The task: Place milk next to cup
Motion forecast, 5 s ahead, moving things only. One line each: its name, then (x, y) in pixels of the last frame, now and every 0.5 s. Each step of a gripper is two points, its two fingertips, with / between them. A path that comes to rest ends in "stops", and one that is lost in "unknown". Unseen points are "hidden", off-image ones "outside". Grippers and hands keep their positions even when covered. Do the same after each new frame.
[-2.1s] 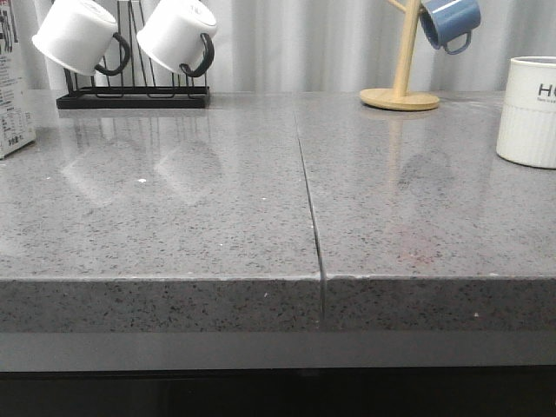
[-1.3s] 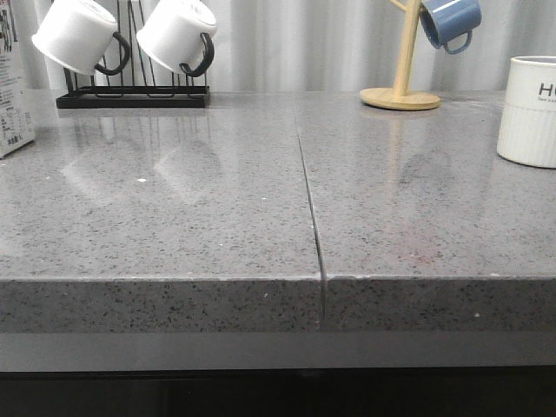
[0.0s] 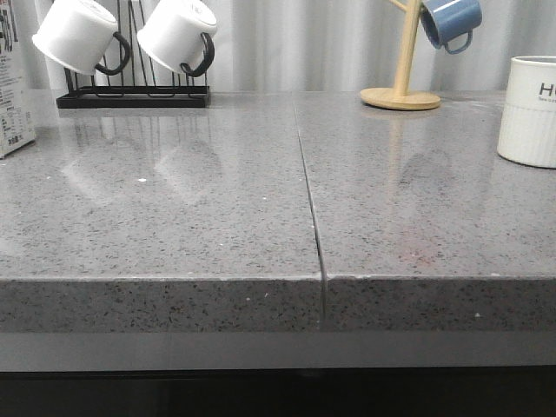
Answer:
white HOME mug: (544, 112) (544, 112) (530, 108) (515, 104) (438, 107) (345, 110) (306, 113) stops
robot's right gripper: outside outside outside outside (430, 64)/(432, 64) (339, 105)/(340, 105) (334, 112)/(346, 112) (353, 106)/(366, 106) (450, 52)/(454, 53) outside outside

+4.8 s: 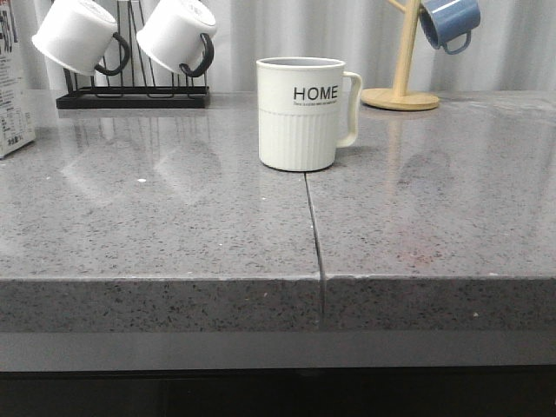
blue and white milk carton: (7, 80) (7, 80) (7, 80) (7, 80) (7, 79) (10, 72) (12, 65) (23, 52) (127, 56) (153, 63) (179, 71)
robot's left gripper: outside outside outside outside outside outside outside outside outside (183, 27)/(226, 23) (173, 39)/(239, 35)

